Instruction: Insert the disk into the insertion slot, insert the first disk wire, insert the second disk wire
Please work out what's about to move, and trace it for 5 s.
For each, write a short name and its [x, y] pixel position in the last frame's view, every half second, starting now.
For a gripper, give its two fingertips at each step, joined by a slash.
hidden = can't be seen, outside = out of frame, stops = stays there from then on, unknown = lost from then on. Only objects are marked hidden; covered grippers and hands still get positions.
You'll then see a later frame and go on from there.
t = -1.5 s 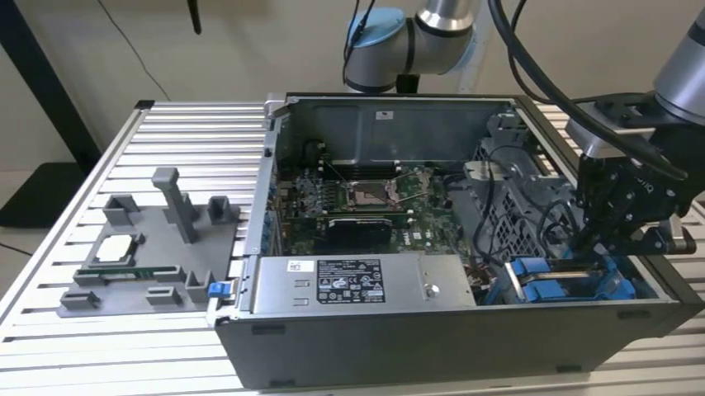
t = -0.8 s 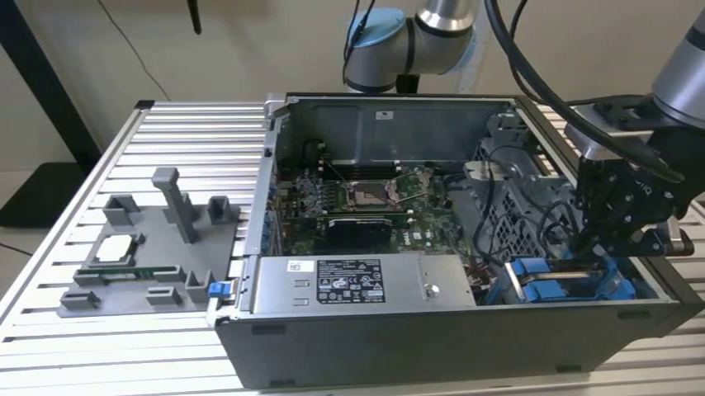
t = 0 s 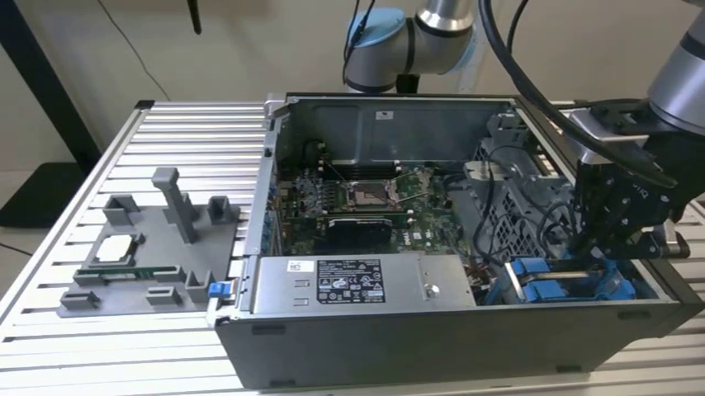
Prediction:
gripper: [581, 258]/[581, 258] [568, 222]/[609, 285] [569, 221]/[611, 284] [572, 216]/[616, 279] [578, 206]/[624, 270] [583, 198]/[631, 262] [584, 195]/[632, 258] [591, 194]/[641, 257] [602, 193]/[653, 256] [609, 193]/[661, 256] [609, 193]/[662, 256]

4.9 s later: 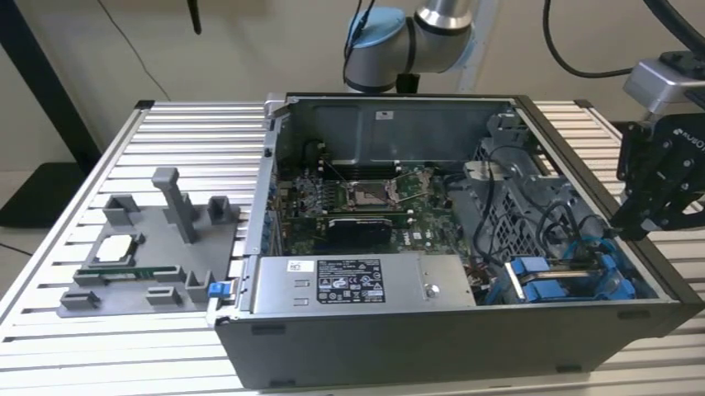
gripper: [609, 193]/[662, 256] [607, 189]/[657, 252] [606, 183]/[652, 248] [607, 187]/[652, 253] [605, 189]/[650, 255] [605, 188]/[647, 255] [605, 188]/[645, 256] [612, 226]/[612, 226] stops

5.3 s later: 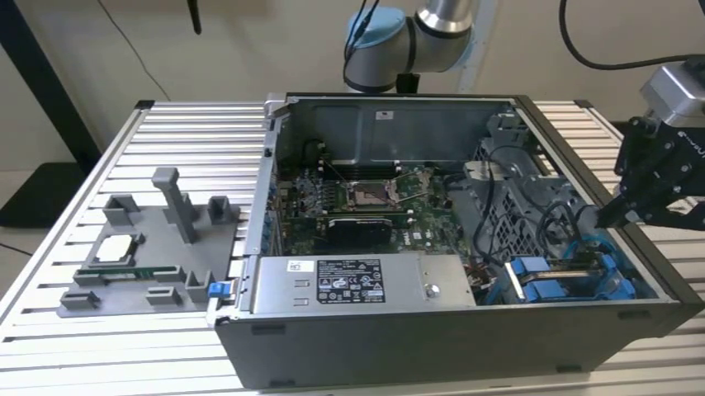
gripper: [611, 219]/[611, 219] [608, 213]/[608, 213] [603, 210]/[603, 210] [592, 210]/[592, 210] [579, 211]/[579, 211] [570, 215]/[570, 215] [561, 220]/[561, 220] [556, 224]/[556, 224] [556, 224]/[556, 224] [556, 224]/[556, 224] [558, 230]/[558, 230]

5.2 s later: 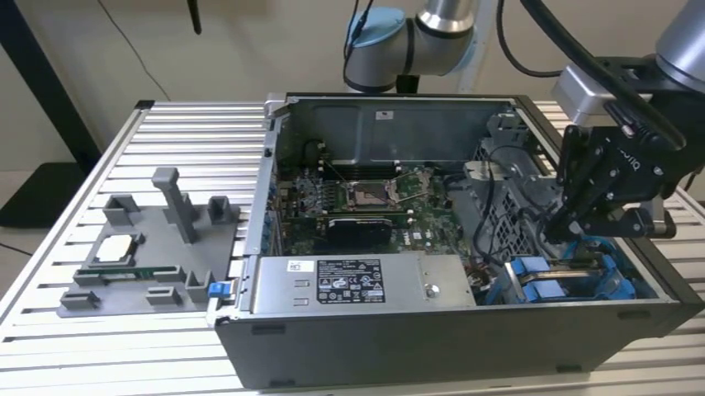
gripper: [559, 233]/[559, 233] [561, 240]/[561, 240] [564, 243]/[564, 243] [567, 246]/[567, 246] [569, 248]/[569, 248] [570, 250]/[570, 250] stops

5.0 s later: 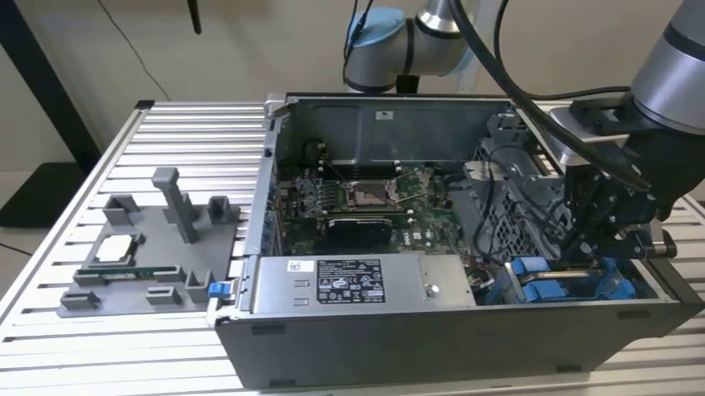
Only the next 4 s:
gripper: [573, 252]/[573, 252] [573, 251]/[573, 251] [573, 251]/[573, 251] [572, 253]/[572, 253] [571, 255]/[571, 255] [560, 214]/[599, 280] [567, 202]/[610, 268] [569, 199]/[612, 265] [571, 196]/[615, 263]

